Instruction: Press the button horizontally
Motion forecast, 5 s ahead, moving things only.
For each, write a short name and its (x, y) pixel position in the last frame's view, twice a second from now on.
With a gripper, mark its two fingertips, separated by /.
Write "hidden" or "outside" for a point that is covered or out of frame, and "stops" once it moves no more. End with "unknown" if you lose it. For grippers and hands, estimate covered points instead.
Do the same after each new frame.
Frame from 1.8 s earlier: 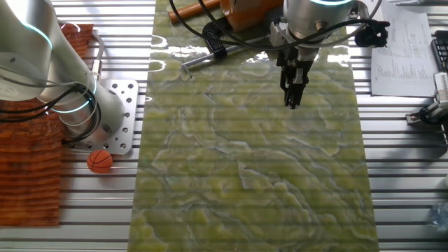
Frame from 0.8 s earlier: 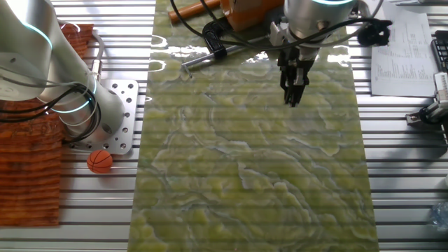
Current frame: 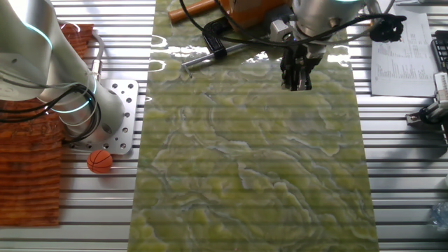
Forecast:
gripper: (284, 84)/(286, 91) (288, 86)/(288, 86) (294, 87)/(294, 87) (301, 87)/(301, 87) (312, 80)/(312, 80) (315, 76)/(315, 76) (315, 66)/(315, 66) (314, 61)/(314, 61) (313, 58)/(313, 58) (312, 55)/(314, 62) (307, 42)/(310, 56)

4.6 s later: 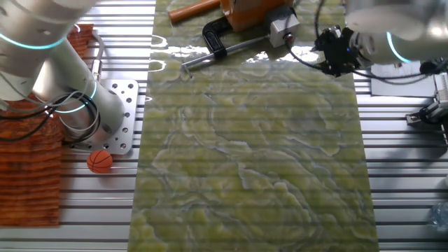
gripper: (311, 54)/(313, 62) (305, 39)/(308, 53) (296, 27)/(297, 41) (296, 27)/(297, 41) (291, 30)/(292, 44) (291, 28)/(291, 43) (290, 22)/(289, 43) (291, 19)/(290, 40) stops

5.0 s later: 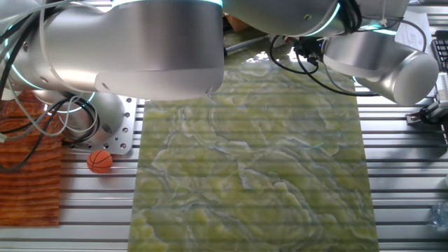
gripper: (288, 18)/(287, 38) (287, 19)/(286, 39) (287, 19)/(286, 38) (287, 18)/(286, 38) (286, 17)/(285, 37) (287, 18)/(286, 38) (288, 19)/(287, 39) (293, 20)/(293, 41) (301, 26)/(302, 47) (310, 44)/(312, 58) (312, 67)/(312, 67)

